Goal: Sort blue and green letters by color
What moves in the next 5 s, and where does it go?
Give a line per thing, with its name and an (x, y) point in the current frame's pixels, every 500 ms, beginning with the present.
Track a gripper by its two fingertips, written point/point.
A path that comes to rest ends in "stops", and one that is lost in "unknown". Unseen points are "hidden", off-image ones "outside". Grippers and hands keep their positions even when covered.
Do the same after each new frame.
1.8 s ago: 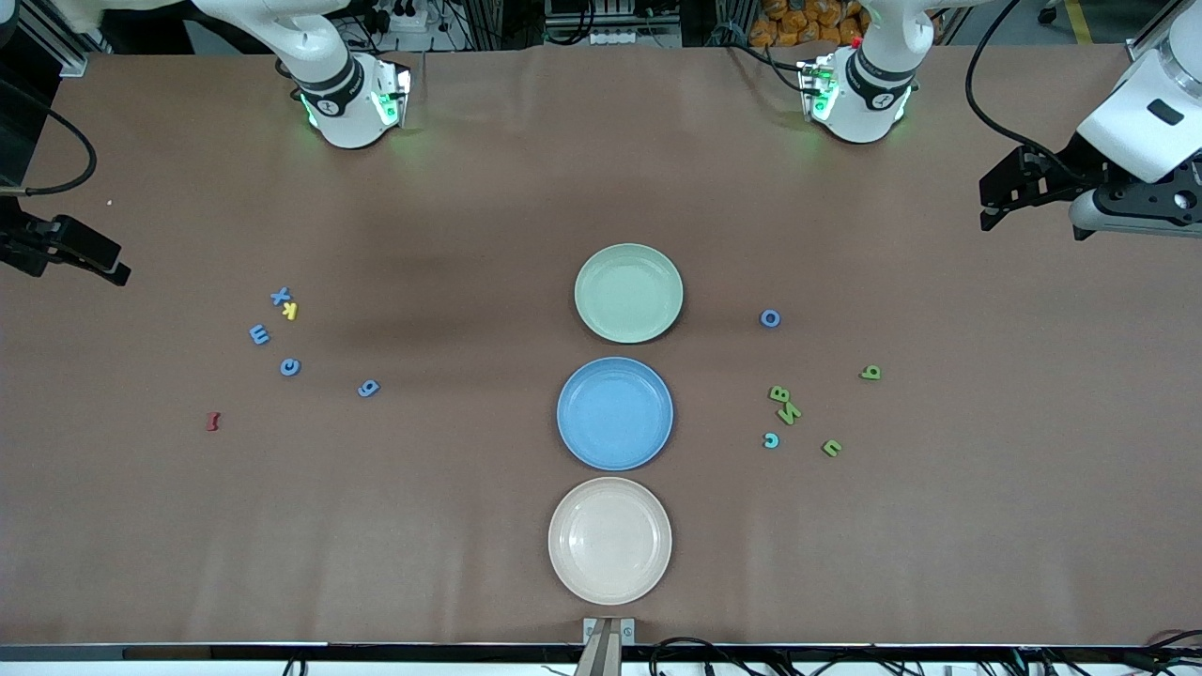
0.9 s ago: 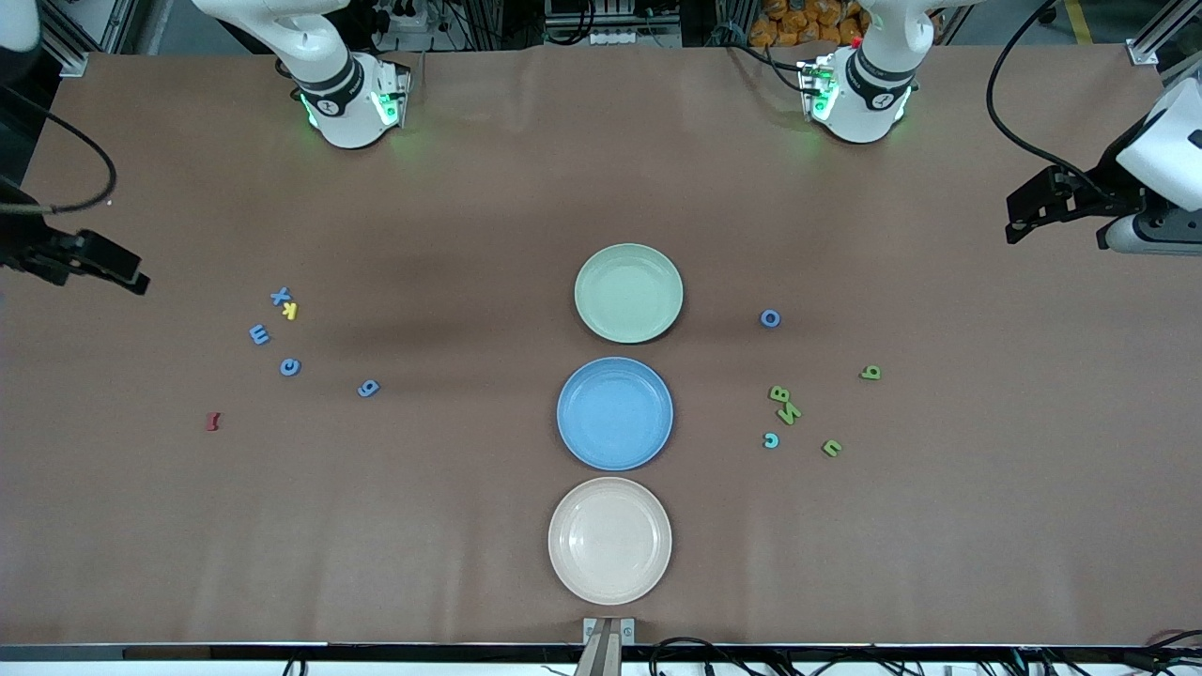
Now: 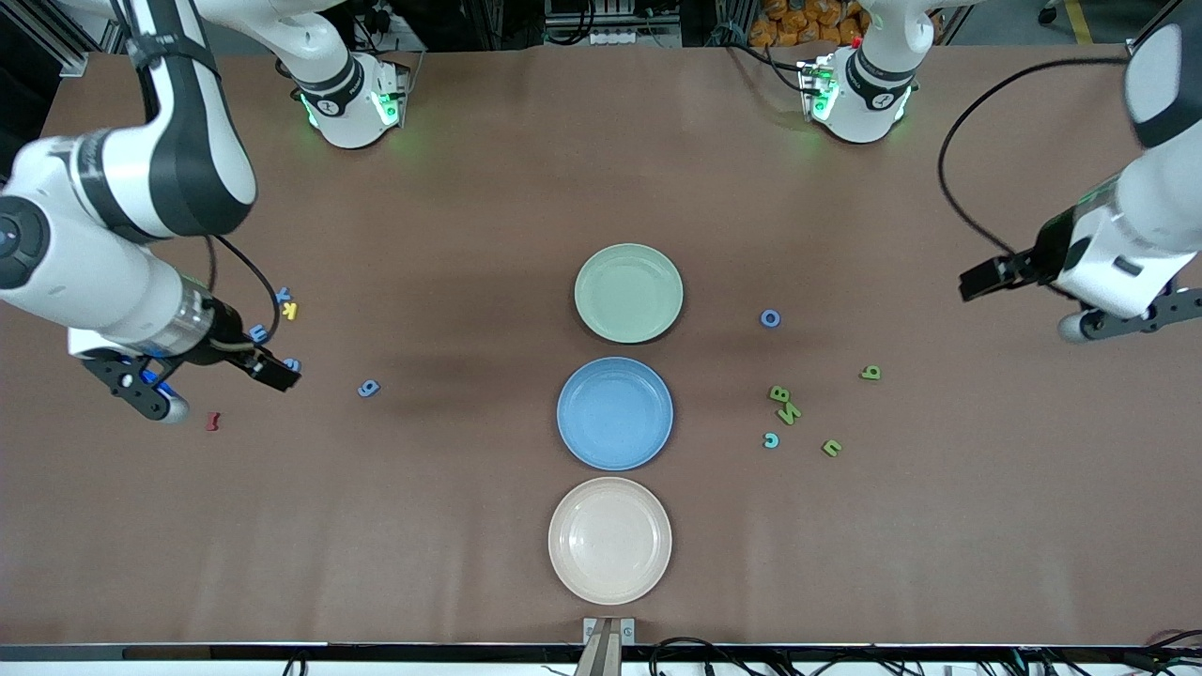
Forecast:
robot's left gripper: (967, 292)/(1035, 277) (897, 326)/(950, 298) (878, 347)/(917, 311) (869, 369)/(887, 325) (893, 380)/(896, 333) (889, 397)/(887, 350) (880, 400)/(880, 354) (876, 401)/(878, 355) (874, 403)/(875, 357) (875, 402)/(873, 366) (874, 395)/(873, 381)
robot's right gripper: (244, 343)/(291, 377) (296, 363)/(325, 405) (323, 373)/(348, 415) (338, 381)/(361, 420) (345, 379)/(368, 418) stops

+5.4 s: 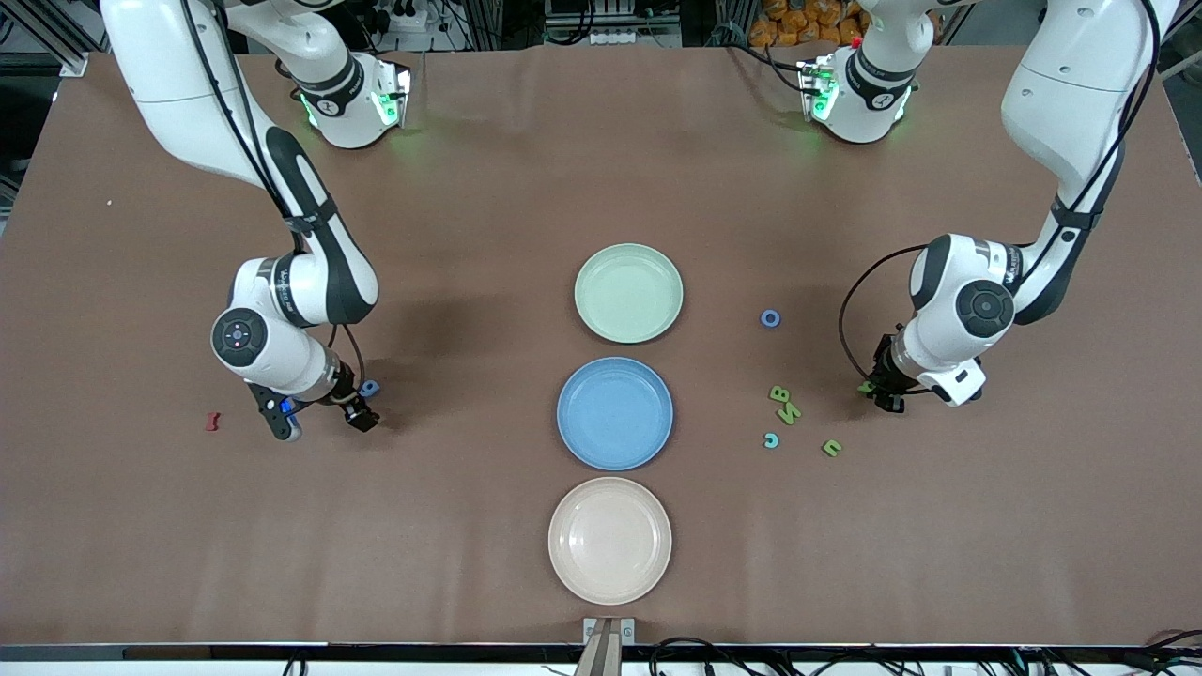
green letter P: (866, 389) (833, 398) (787, 398) (757, 391) hidden (635, 306) (633, 313) (630, 321) stops
robot's left gripper: (873, 397)/(872, 383) (840, 410)/(841, 396) (791, 409)/(794, 395) (738, 396)/(743, 383) (684, 368)/(692, 357) (648, 312)/(657, 301) (640, 318)/(656, 298) (706, 389)/(730, 347) (775, 419)/(795, 374) (777, 416)/(798, 374) (770, 418)/(789, 375)

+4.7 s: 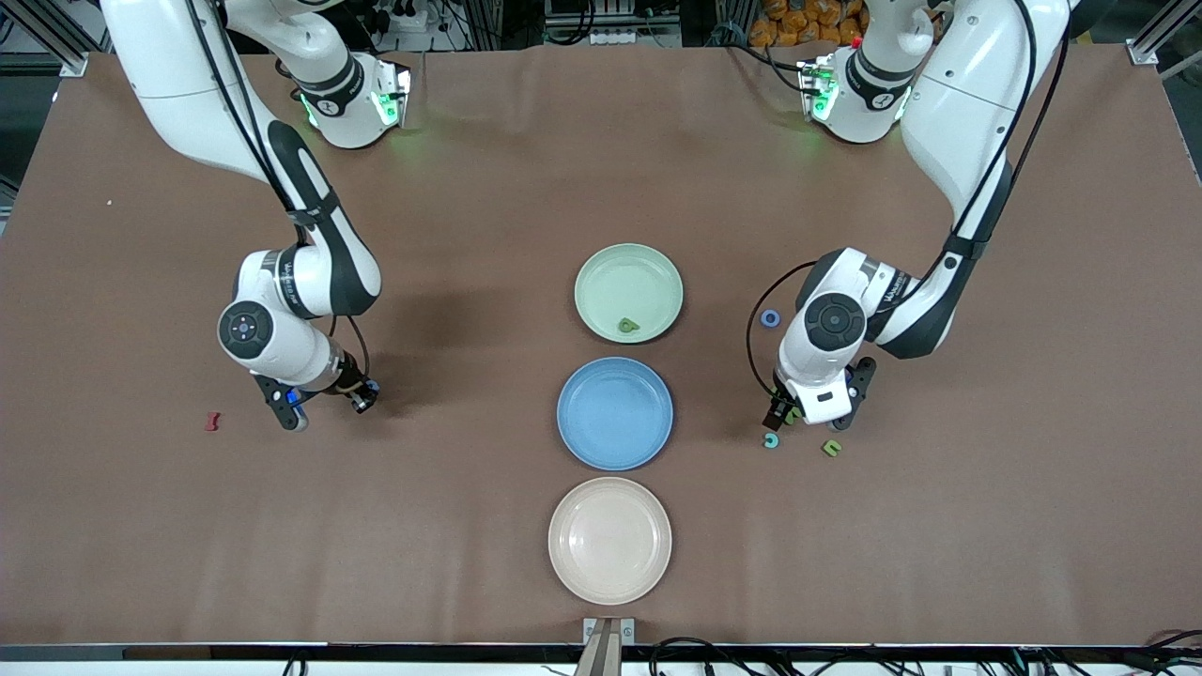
blue lowercase letter g: (368, 389) hidden hidden hidden hidden hidden hidden (599, 411) stops
robot's left gripper: (773, 418)/(794, 376) (769, 417)/(787, 375) (767, 416)/(785, 373) (769, 407)/(775, 388) (771, 408)/(775, 394) (748, 406)/(753, 392) (675, 361)/(682, 348) (632, 325)/(641, 309) (633, 342)/(656, 302) (711, 415)/(729, 369) (785, 446)/(805, 400)
robot's right gripper: (365, 383)/(372, 394) (365, 392)/(376, 400) (427, 393)/(441, 396) (528, 408)/(543, 407) (593, 400)/(607, 397) (598, 399)/(635, 388) (537, 404)/(588, 392) (417, 380)/(471, 373) (313, 374)/(368, 375) (266, 377)/(319, 376) (261, 375)/(311, 375)

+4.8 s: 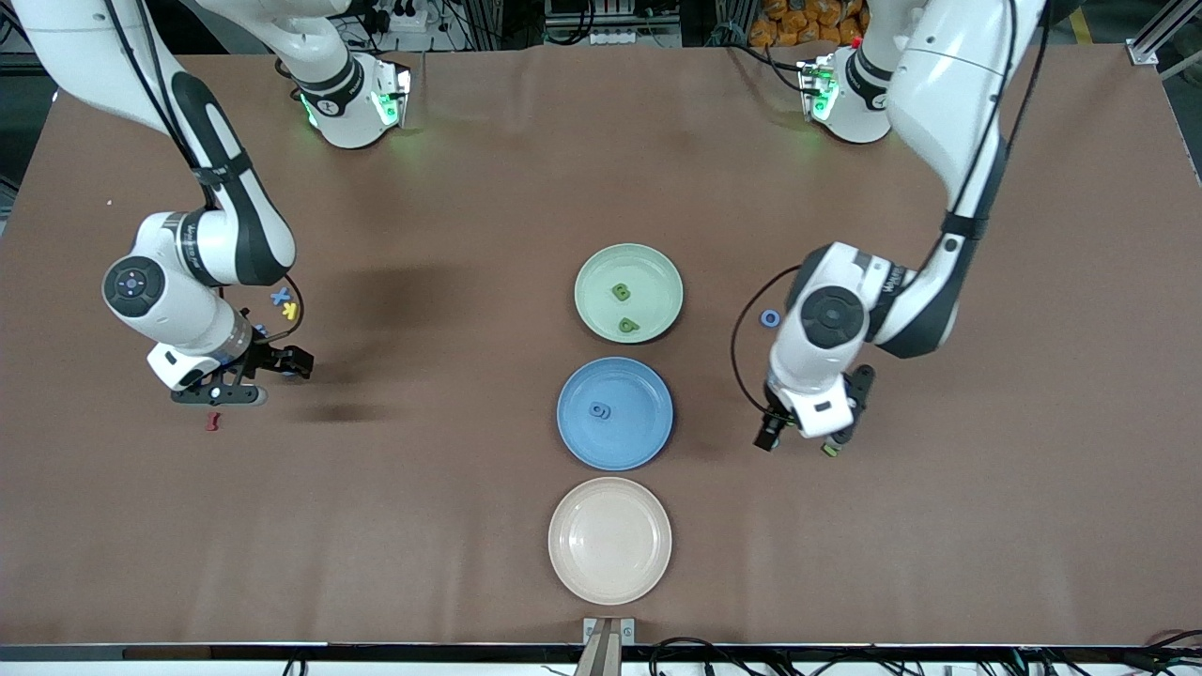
robot's left gripper: (763, 438)/(783, 392) (825, 453)/(851, 411) (835, 451)/(864, 411) (831, 453)/(861, 414) (824, 451)/(852, 412) (821, 459)/(849, 420) (823, 457)/(844, 428) (829, 451)/(836, 440) (805, 449)/(814, 438) (724, 386)/(734, 375) (667, 327)/(677, 316)
robot's right gripper: (255, 374)/(305, 374) (268, 372)/(316, 373) (274, 370)/(315, 371) (286, 372)/(304, 373) (285, 372)/(302, 372) (341, 383)/(357, 385) (425, 395)/(443, 398) (508, 409)/(526, 409) (566, 406)/(585, 403) (584, 395)/(614, 390) (552, 405)/(600, 395)

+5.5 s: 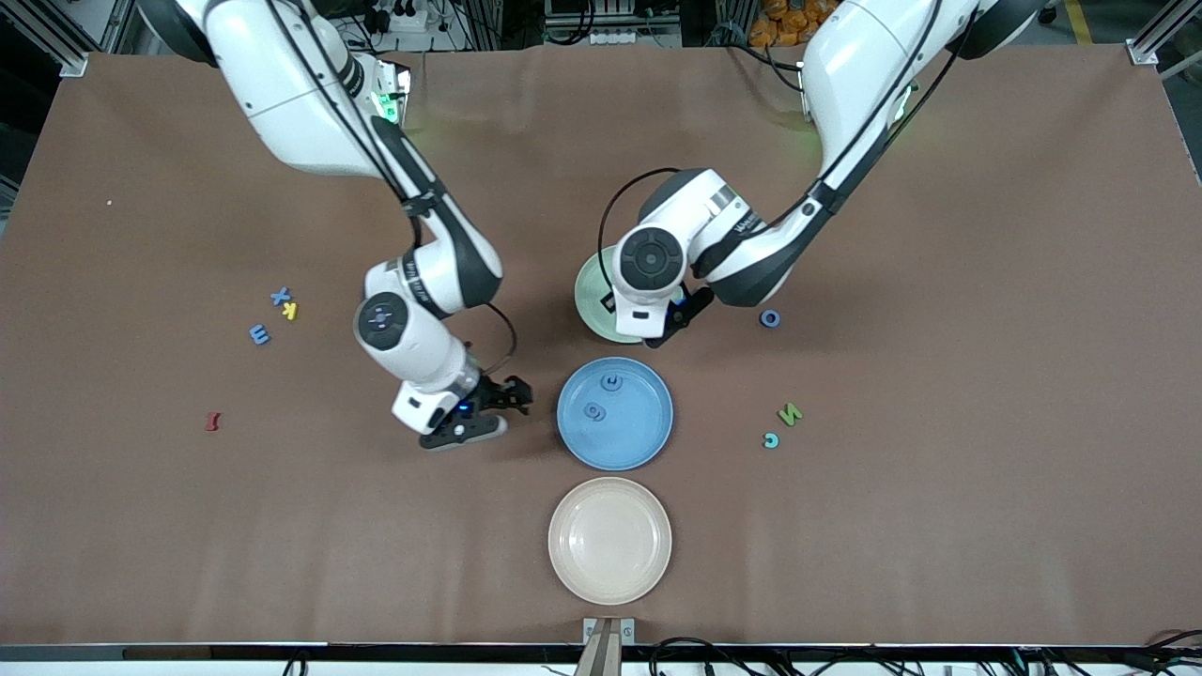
blue letter E: (259, 334) (259, 334) (259, 334) (259, 334) (259, 334) (259, 334) (259, 334) (256, 339) (297, 357) (358, 377) (444, 396)
robot's left gripper: (626, 291)/(645, 274) (656, 331)/(692, 294) (740, 392)/(770, 350) (788, 413)/(814, 372) (789, 426)/(814, 386) (785, 427)/(810, 387) (776, 429)/(802, 389) (775, 433)/(800, 394) stops
robot's right gripper: (475, 423)/(523, 410) (367, 413)/(415, 392) (278, 395)/(325, 369) (212, 373)/(258, 343) (215, 359)/(258, 330) (232, 357)/(273, 328) (237, 353)/(272, 328) (246, 347)/(258, 338) (282, 363)/(295, 356) (349, 379)/(363, 374) (440, 396)/(454, 394)

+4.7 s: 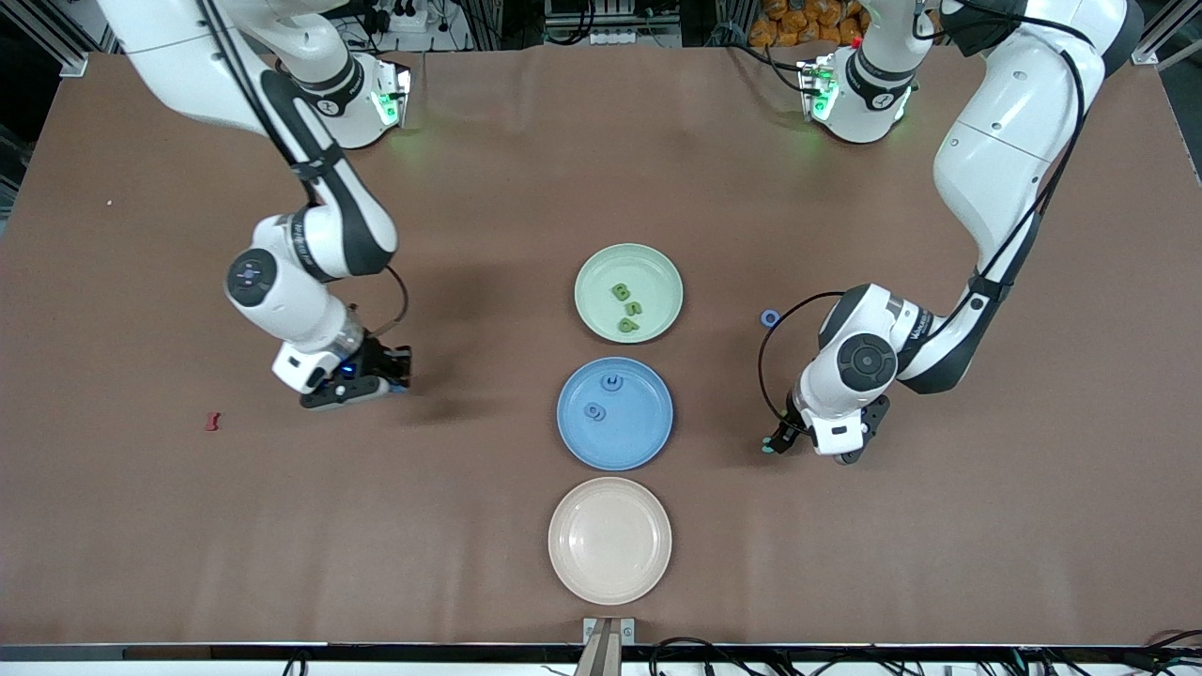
blue letter E: (396, 385) (491, 408) (562, 418) (626, 396) (640, 422) stops
robot's left gripper: (778, 440)/(802, 400) (781, 437)/(795, 413) (784, 437)/(792, 423) (724, 397)/(732, 382) (653, 341)/(663, 327) (636, 328)/(659, 298) (688, 383)/(715, 339) (732, 384)/(766, 340) (743, 337)/(790, 303) (794, 304)/(849, 278) (835, 292)/(893, 276)
robot's right gripper: (391, 386)/(405, 383) (487, 408)/(501, 406) (556, 423)/(570, 420) (598, 405)/(627, 397) (558, 411)/(604, 394) (458, 416)/(502, 396) (358, 403)/(404, 379) (280, 388)/(325, 358) (242, 359)/(284, 328) (228, 330)/(267, 299) (243, 318)/(279, 287)

